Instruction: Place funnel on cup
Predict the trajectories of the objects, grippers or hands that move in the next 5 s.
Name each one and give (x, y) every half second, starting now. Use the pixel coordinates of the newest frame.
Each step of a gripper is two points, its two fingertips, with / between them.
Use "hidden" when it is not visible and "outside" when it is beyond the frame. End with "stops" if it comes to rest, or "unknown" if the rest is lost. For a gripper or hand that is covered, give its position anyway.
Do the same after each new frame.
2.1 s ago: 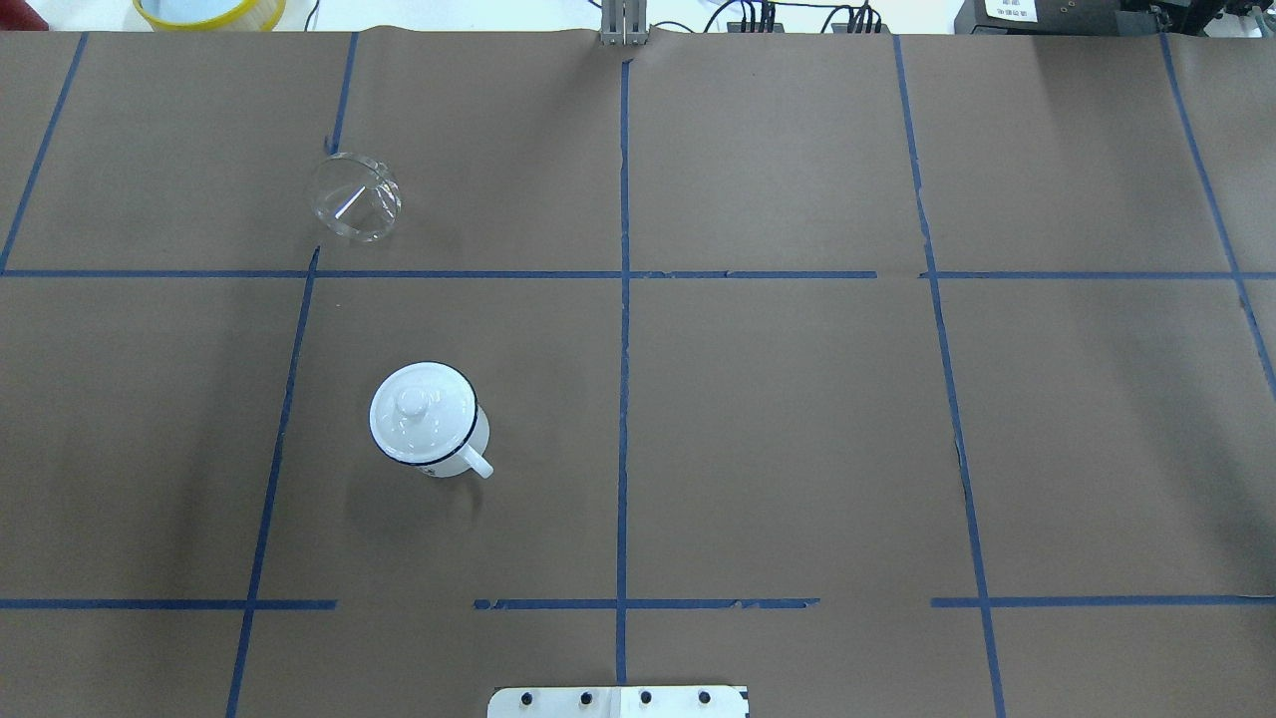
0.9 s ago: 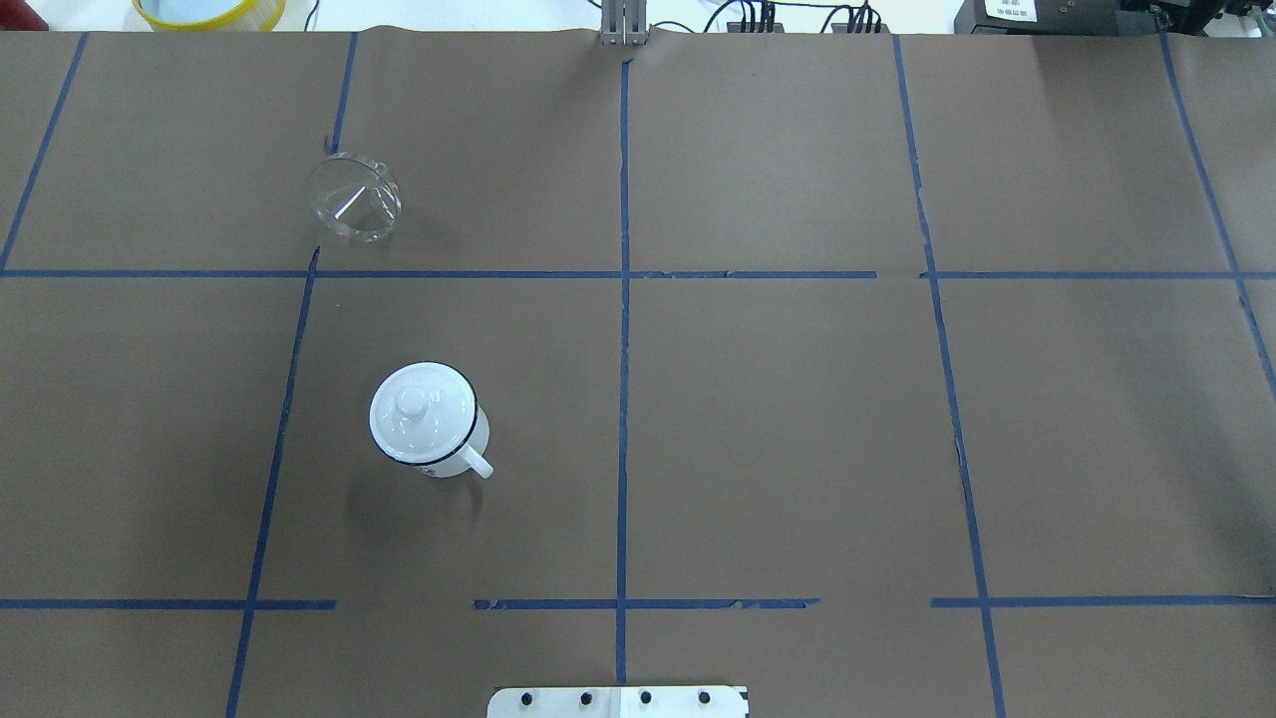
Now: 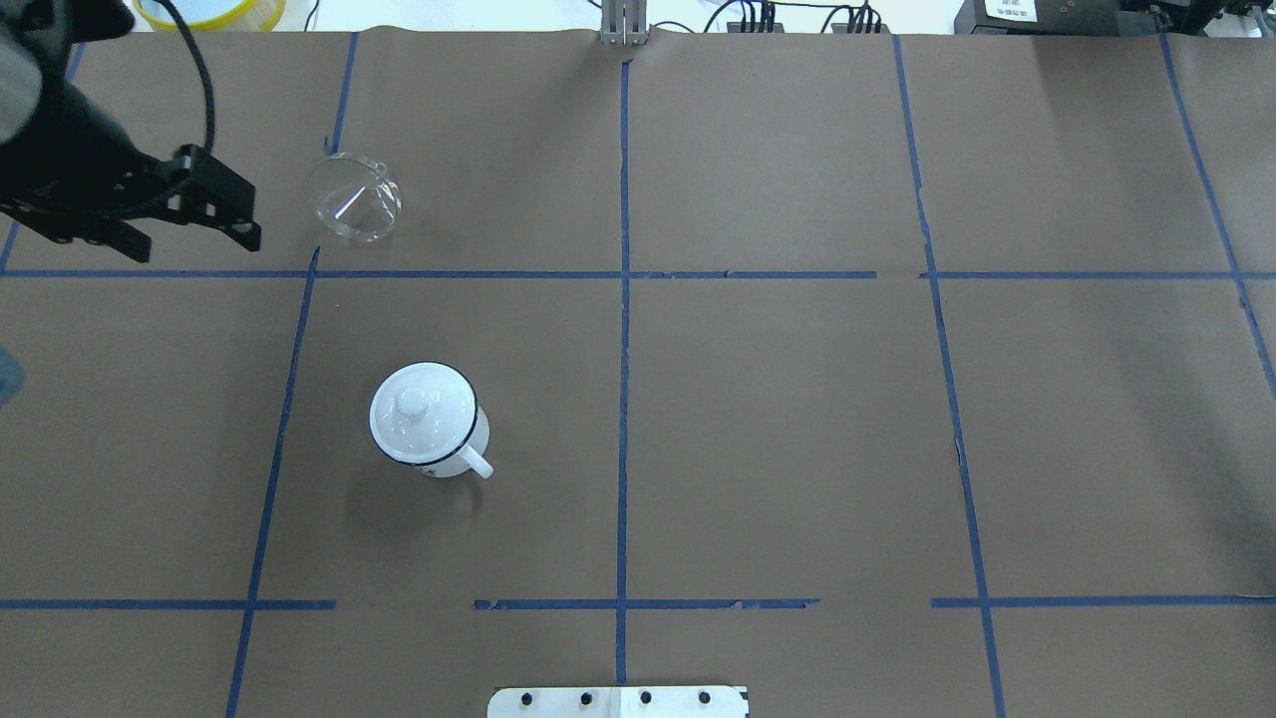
robot's left gripper: (153, 253)/(255, 245) (314, 350)/(411, 339) (369, 371)/(455, 363) (376, 410)/(462, 402) (376, 408)/(453, 402) (384, 409)/(446, 404) (388, 407)/(441, 403) (386, 403)/(438, 399) stops

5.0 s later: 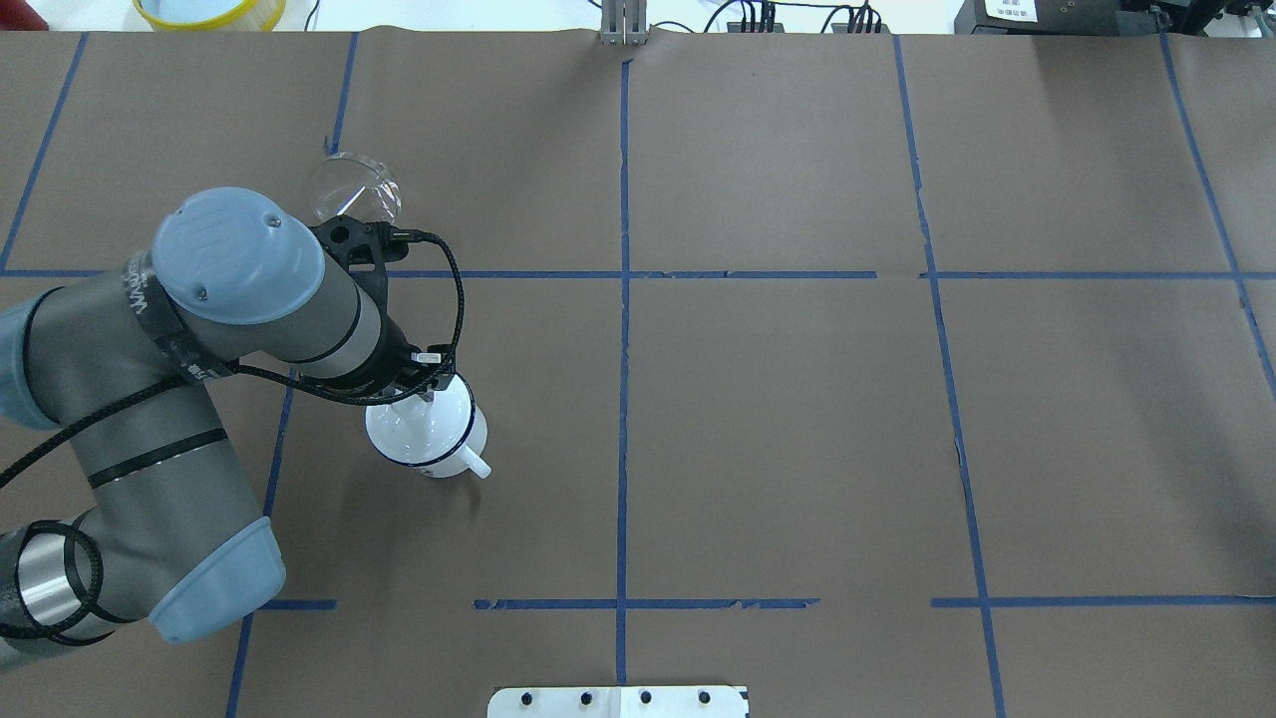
white round lid with knob: (419, 413) (355, 358) (300, 317) (279, 323) (311, 366) (323, 381) (327, 389) stops
robot's left gripper: (391, 396)/(430, 393) (373, 373)/(405, 370) (259, 284)/(296, 284) (234, 296)/(267, 295) (288, 350)/(317, 348) (307, 373)/(335, 370) (294, 375)/(340, 372) (266, 338)/(344, 324) (267, 255)/(337, 209) (303, 193)/(346, 133) (329, 197)/(367, 138)

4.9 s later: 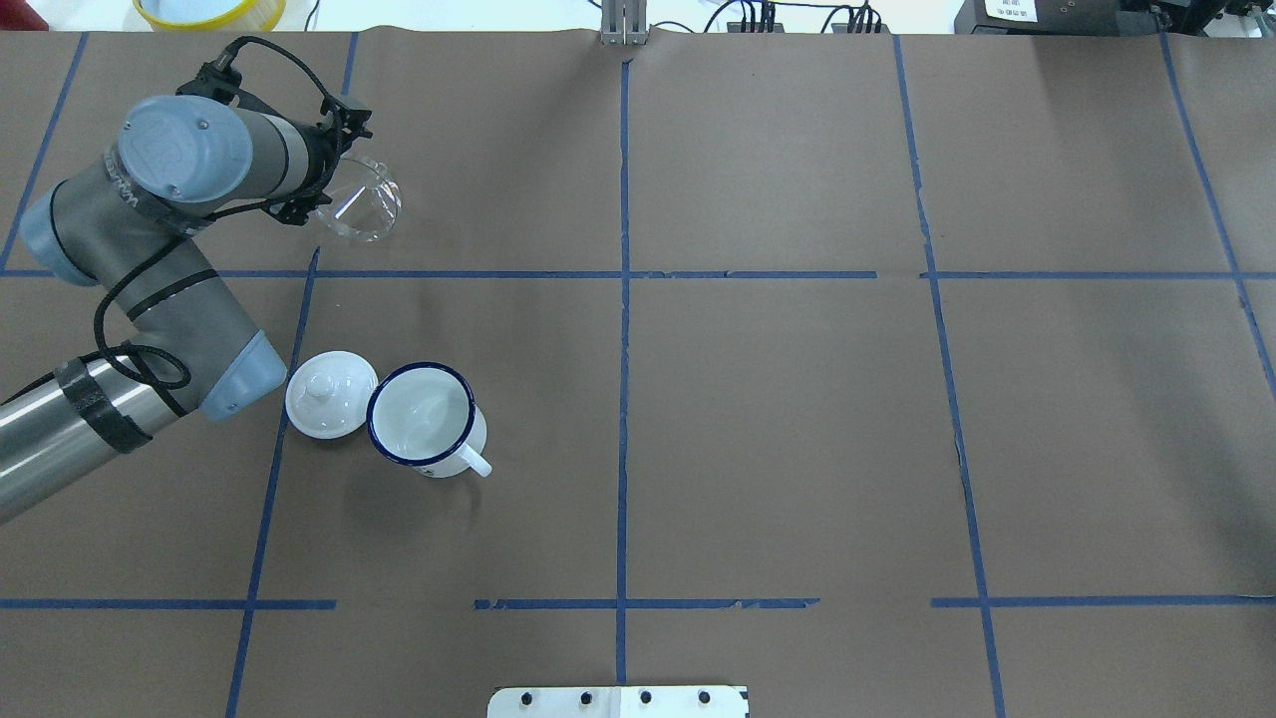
clear glass funnel: (355, 195) (355, 195) (353, 186) (322, 165) (293, 199) (328, 308) (363, 411) (395, 412) (410, 413) stops
robot's left gripper: (326, 197)/(364, 137) (343, 193)/(375, 143) (364, 167)/(372, 154) (342, 120)/(346, 113) (268, 122)/(275, 115) (313, 284)/(323, 278) (412, 389)/(422, 385) (425, 390)/(435, 387) (408, 382)/(453, 368) (392, 378)/(480, 351) (312, 262)/(411, 241)

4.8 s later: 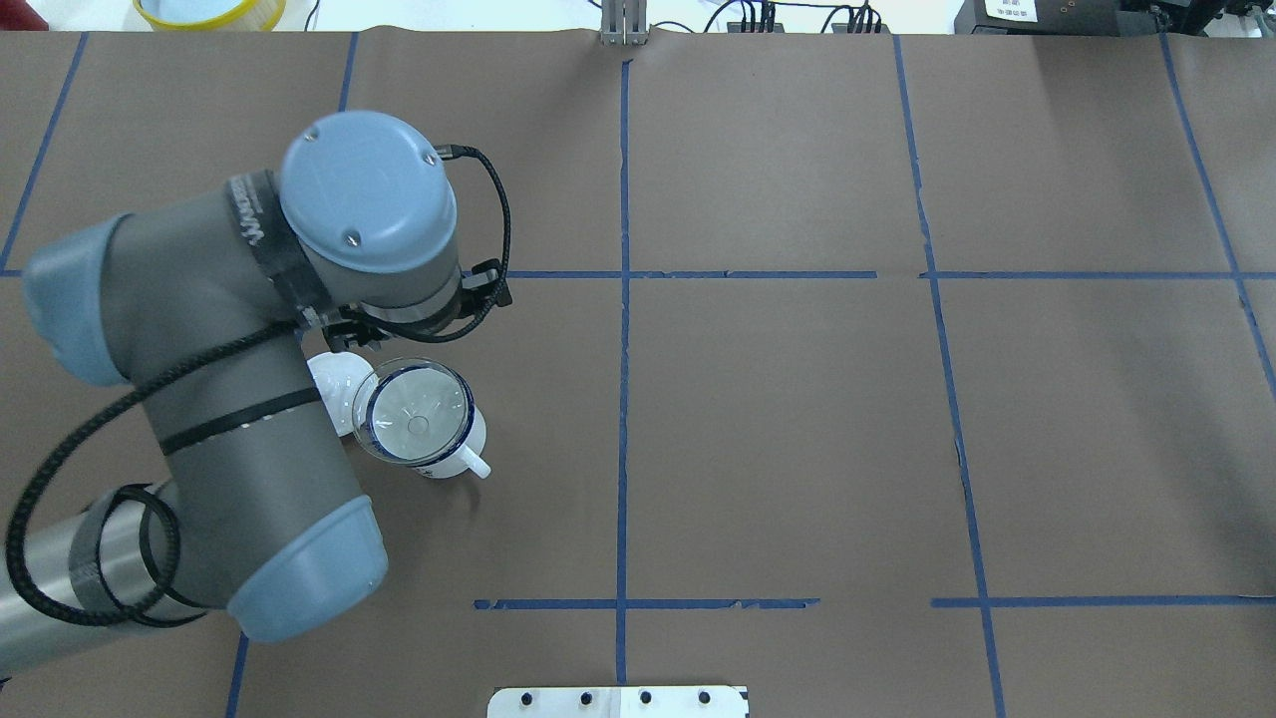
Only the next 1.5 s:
robot's left gripper: (375, 337)/(468, 313) (206, 195)/(314, 184) outside/(28, 113) outside

